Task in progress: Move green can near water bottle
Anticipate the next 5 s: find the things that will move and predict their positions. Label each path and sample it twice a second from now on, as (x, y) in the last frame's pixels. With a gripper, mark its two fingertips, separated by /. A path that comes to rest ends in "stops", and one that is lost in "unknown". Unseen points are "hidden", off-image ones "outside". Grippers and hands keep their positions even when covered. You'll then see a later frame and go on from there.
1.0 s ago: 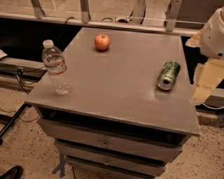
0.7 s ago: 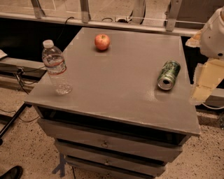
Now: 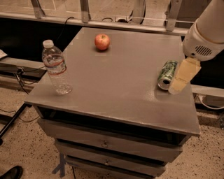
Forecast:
green can: (169, 75) (169, 75) (169, 75) (169, 75) (169, 75) (170, 75) (172, 76) (171, 75) (166, 73) (169, 73) (161, 71)
robot gripper with yellow fingers: (173, 92)/(183, 45) (163, 85)/(188, 47) (158, 79)/(192, 49) (155, 74)/(196, 52) (153, 69)/(200, 54) (156, 71)/(195, 62) (159, 72)/(190, 69) (159, 73)/(184, 74) (155, 71)/(176, 71) (159, 71)/(179, 70) (150, 70)/(170, 68)

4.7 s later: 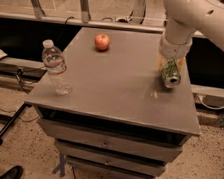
green can: (170, 73) (156, 70) (136, 72) (117, 74) (103, 76) (93, 79) (85, 82) (77, 83) (76, 81) stops
clear plastic water bottle: (57, 69) (57, 69) (57, 69) (57, 69) (57, 69) (56, 69) (54, 69) (50, 69) (48, 69) stops
robot gripper with yellow fingers: (160, 71)/(180, 70) (144, 69)/(165, 67) (123, 70)/(145, 66) (104, 72)/(126, 69) (90, 75)/(112, 71) (79, 76)/(101, 74) (71, 76)/(95, 77) (59, 73)/(95, 77) (57, 67)/(106, 75) (67, 61)/(117, 72) (86, 52)/(134, 66)

